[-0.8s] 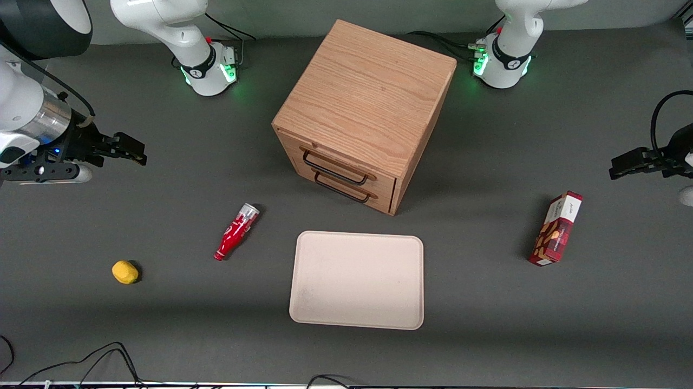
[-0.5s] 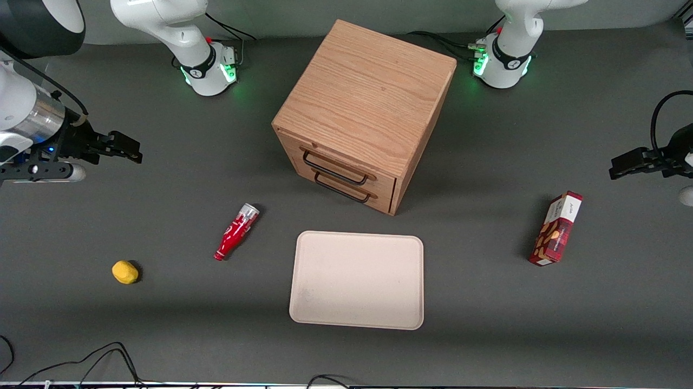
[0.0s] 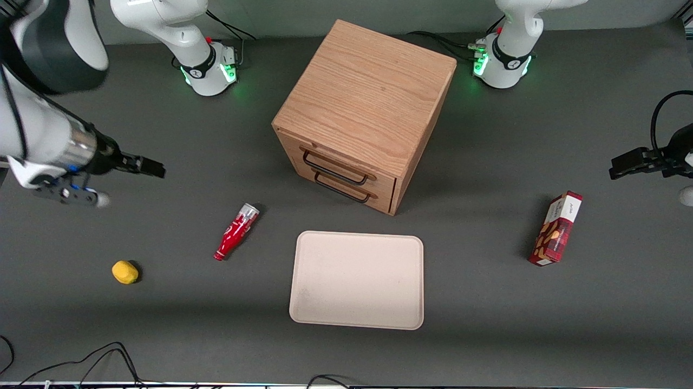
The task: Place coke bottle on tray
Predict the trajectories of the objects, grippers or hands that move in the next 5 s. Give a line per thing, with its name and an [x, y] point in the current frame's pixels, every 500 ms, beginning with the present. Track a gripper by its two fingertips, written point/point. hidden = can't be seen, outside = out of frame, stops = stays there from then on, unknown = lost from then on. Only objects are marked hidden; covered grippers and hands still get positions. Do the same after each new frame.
red coke bottle: [237, 231] [237, 231] [237, 231] [237, 231] [237, 231] [237, 231] [234, 232] [210, 225] [164, 204] [181, 216] [265, 248]
gripper: [128, 168]/[163, 174] [193, 212]/[221, 226] [218, 217]/[241, 233] [226, 224]/[247, 239] [227, 225]/[248, 240] [231, 228]/[246, 239] [232, 230]/[245, 238] [205, 221]/[219, 232] [157, 200]/[176, 211] [165, 210]/[185, 220] [262, 248]/[282, 252]

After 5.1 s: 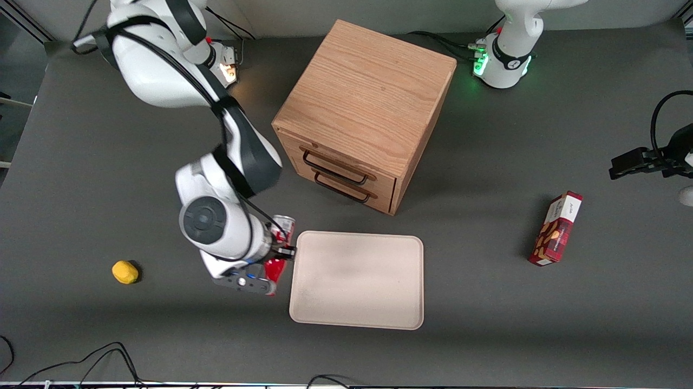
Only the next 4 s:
red coke bottle: [278, 253] [296, 265] [304, 272] stops
gripper: [270, 253]/[290, 257] [292, 267]/[310, 268] [295, 272]/[313, 272] [296, 277]/[313, 277] [287, 279]/[316, 279] [286, 280]/[315, 280] [245, 264]/[278, 267] [157, 203]/[193, 203] [107, 157]/[146, 157]

